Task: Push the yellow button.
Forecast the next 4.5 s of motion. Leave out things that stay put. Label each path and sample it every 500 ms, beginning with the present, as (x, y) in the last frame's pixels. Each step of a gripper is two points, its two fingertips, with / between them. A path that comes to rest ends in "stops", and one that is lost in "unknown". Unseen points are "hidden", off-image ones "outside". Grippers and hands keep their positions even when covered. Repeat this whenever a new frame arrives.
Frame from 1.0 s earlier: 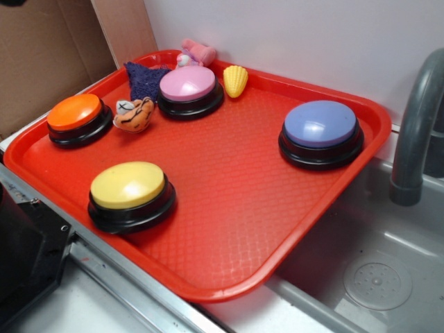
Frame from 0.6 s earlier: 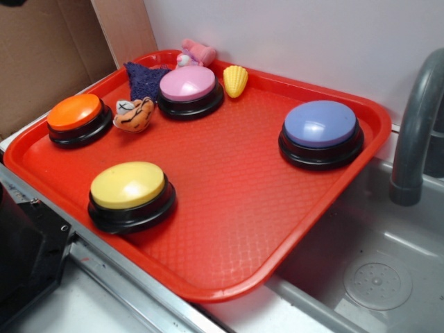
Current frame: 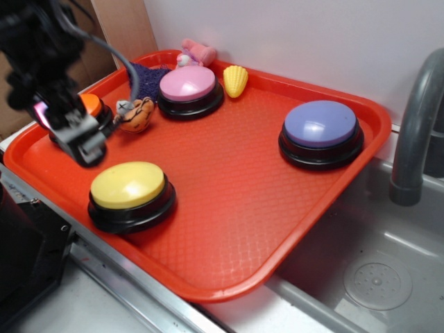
robot's right gripper: (63, 129)/(94, 156) (119, 161)/(148, 187) (115, 164)/(146, 192) (96, 150)/(130, 177) (89, 174)/(122, 200) (89, 176)/(122, 205) (98, 131)/(127, 161) (98, 130)/(127, 159) (82, 95)/(114, 120) (75, 81)/(109, 103)

